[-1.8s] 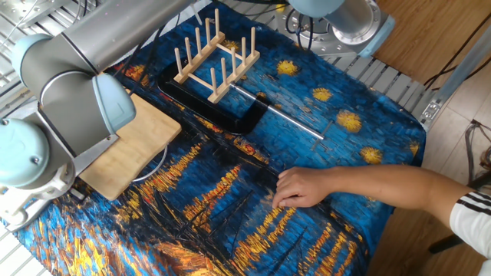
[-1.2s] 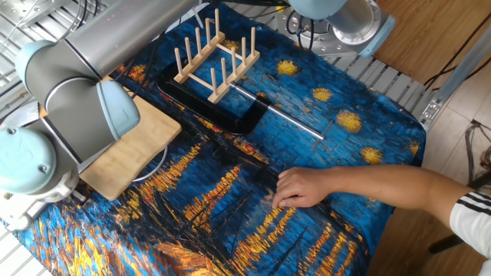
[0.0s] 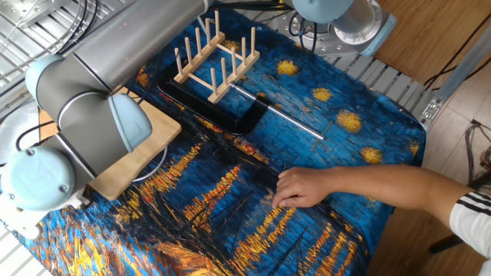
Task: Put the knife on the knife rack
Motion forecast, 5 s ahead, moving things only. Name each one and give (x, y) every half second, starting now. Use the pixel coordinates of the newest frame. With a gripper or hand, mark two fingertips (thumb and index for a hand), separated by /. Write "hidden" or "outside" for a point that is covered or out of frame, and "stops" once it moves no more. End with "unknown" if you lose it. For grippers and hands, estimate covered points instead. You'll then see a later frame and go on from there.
gripper: (73, 190)/(59, 178) (71, 187)/(56, 176) (69, 189)/(54, 177) (66, 190)/(52, 178) (66, 191)/(52, 179) (67, 189)/(53, 178) (66, 187)/(52, 176) (64, 186)/(51, 176) (60, 186)/(53, 180) (54, 181)/(53, 181) (38, 169)/(37, 169)

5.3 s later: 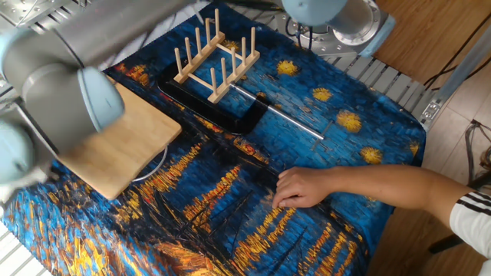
steel cleaver knife: hidden (43, 151) (54, 160) (60, 172) (76, 177) (98, 171) (107, 172) (115, 173) (119, 169) (123, 154) (136, 125)
human hand: (278, 204)/(272, 206) (278, 204)/(272, 206) (278, 204)/(272, 206) (278, 204)/(273, 206) (278, 204)/(273, 206) (279, 204)/(273, 206) (279, 205)/(274, 206) (280, 205)/(275, 206) (281, 207)/(278, 204) (282, 209)/(282, 201) (282, 209)/(282, 201)
gripper: (32, 162)/(31, 161) (38, 158)/(38, 157) (54, 164)/(53, 164) (54, 177)/(53, 177) (70, 181)/(70, 180) (93, 173)/(92, 173) (87, 187)/(87, 187) (106, 186)/(105, 186) (120, 161)/(120, 161) (114, 158)/(114, 157) (132, 125)/(131, 125)

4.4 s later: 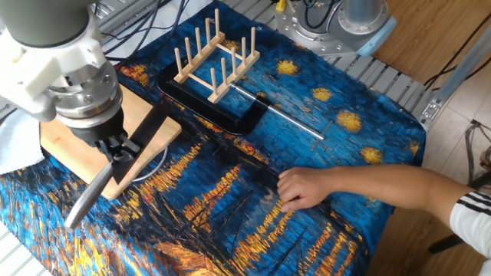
steel cleaver knife: (120, 160) (133, 131) (144, 106) (152, 91) (161, 73) (175, 43) (184, 35) (191, 41) (196, 43) (202, 44) (208, 42)
gripper: (118, 157)/(118, 157) (122, 144)/(121, 144) (143, 99)/(143, 99) (152, 86)/(152, 86) (158, 73)/(158, 73) (179, 39)/(178, 39) (184, 29)/(184, 29) (194, 39)/(194, 39) (200, 40)/(200, 40) (209, 42)/(209, 42) (215, 39)/(214, 39)

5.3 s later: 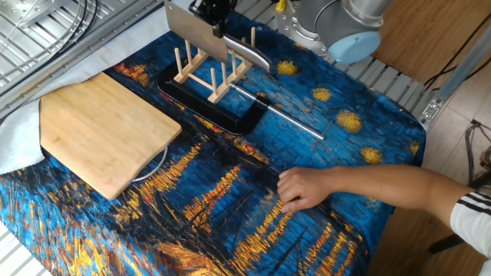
steel cleaver knife: (211, 39) (213, 40) (213, 45) (213, 50) (213, 55) (213, 59) (214, 58) (217, 52) (220, 59) (222, 67) (221, 72)
gripper: (220, 34)/(220, 34) (221, 35)/(221, 35) (221, 42)/(220, 42) (220, 47)/(220, 47) (221, 53)/(221, 53) (220, 58)/(220, 58) (219, 59)/(219, 59) (226, 51)/(226, 51) (230, 61)/(229, 62) (226, 70)/(226, 70) (223, 65)/(214, 71)

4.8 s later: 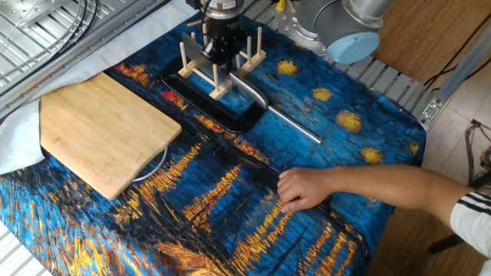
wooden peg rack: (222, 57) (221, 57) (221, 55) (226, 56) (228, 56) (229, 56) (230, 57) (231, 57) (233, 58) (235, 59) (237, 60)
black stand with metal rod: (229, 100) (227, 99) (226, 98) (229, 99) (230, 99) (231, 99) (232, 100) (234, 100) (237, 102) (239, 103) (242, 104)
human hand: (282, 209)/(282, 201) (282, 209)/(282, 201) (282, 199)/(283, 189) (286, 148)/(284, 131) (291, 136)/(284, 119) (292, 136)/(285, 119) (294, 135)/(286, 120) (292, 131)/(285, 115) (273, 113)/(273, 95) (254, 96)/(261, 74) (239, 81)/(251, 57)
gripper: (223, 68)/(219, 71) (224, 61)/(208, 70) (227, 58)/(213, 66) (230, 61)/(219, 67) (230, 60)/(217, 66) (231, 59)/(218, 65) (233, 62)/(221, 66) (233, 59)/(221, 64) (233, 54)/(219, 59) (229, 41)/(216, 44) (218, 23)/(212, 22)

